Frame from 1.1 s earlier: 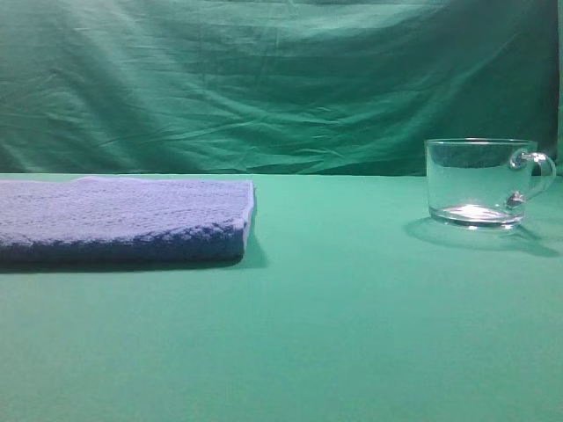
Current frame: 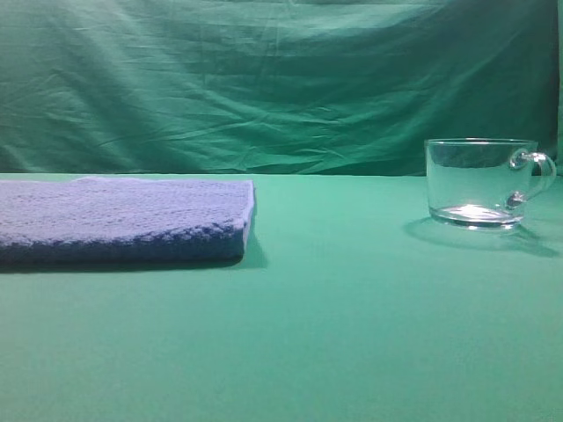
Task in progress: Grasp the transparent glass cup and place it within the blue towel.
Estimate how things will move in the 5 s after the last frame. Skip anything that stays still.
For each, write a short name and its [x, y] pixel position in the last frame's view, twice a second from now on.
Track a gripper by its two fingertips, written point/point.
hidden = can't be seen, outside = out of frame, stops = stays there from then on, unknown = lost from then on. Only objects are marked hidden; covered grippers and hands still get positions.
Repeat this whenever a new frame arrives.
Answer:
transparent glass cup: [484, 183] [484, 183] [484, 183] [484, 183] [484, 183] [484, 183] [480, 181] [476, 179] [411, 132] [223, 101] [115, 138]
black robot gripper: outside outside outside outside outside outside outside outside [450, 146]/[470, 146] [256, 115]/[274, 117] [133, 158]/[175, 154]

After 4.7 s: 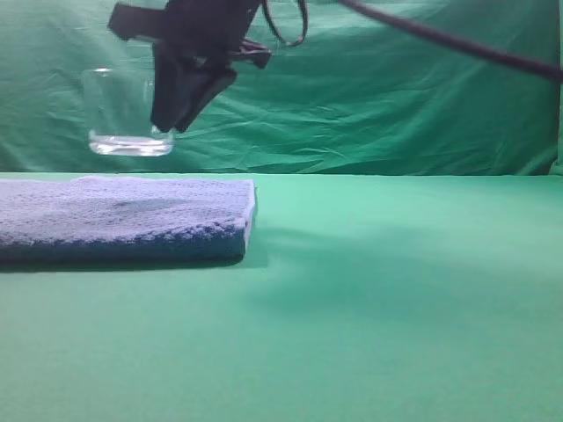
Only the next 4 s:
transparent glass cup: [130, 113] [103, 157] [98, 166] stops
black robot gripper: [162, 129]/[180, 130] [111, 180]/[171, 173] outside outside outside outside outside outside outside

